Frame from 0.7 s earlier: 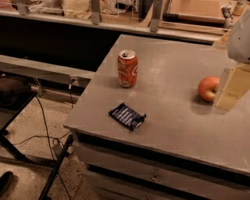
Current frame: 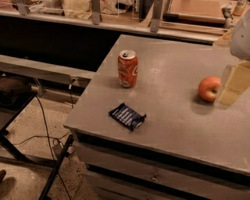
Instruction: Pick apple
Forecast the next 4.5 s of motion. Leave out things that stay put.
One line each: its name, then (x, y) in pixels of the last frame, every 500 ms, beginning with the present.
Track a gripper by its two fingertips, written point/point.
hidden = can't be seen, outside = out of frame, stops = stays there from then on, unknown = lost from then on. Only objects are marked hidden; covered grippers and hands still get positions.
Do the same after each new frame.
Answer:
red apple: (211, 89) (211, 89) (211, 89) (211, 89) (211, 89) (211, 88) (210, 86) (211, 84) (219, 79) (226, 75)
robot gripper: (220, 107)/(215, 45) (213, 103)/(209, 49) (205, 99)/(203, 52) (201, 97)/(201, 55) (204, 99)/(207, 59) (205, 98)/(208, 65) (207, 96)/(209, 71) (208, 95)/(210, 75) (217, 89)/(218, 69) (225, 85)/(225, 65)

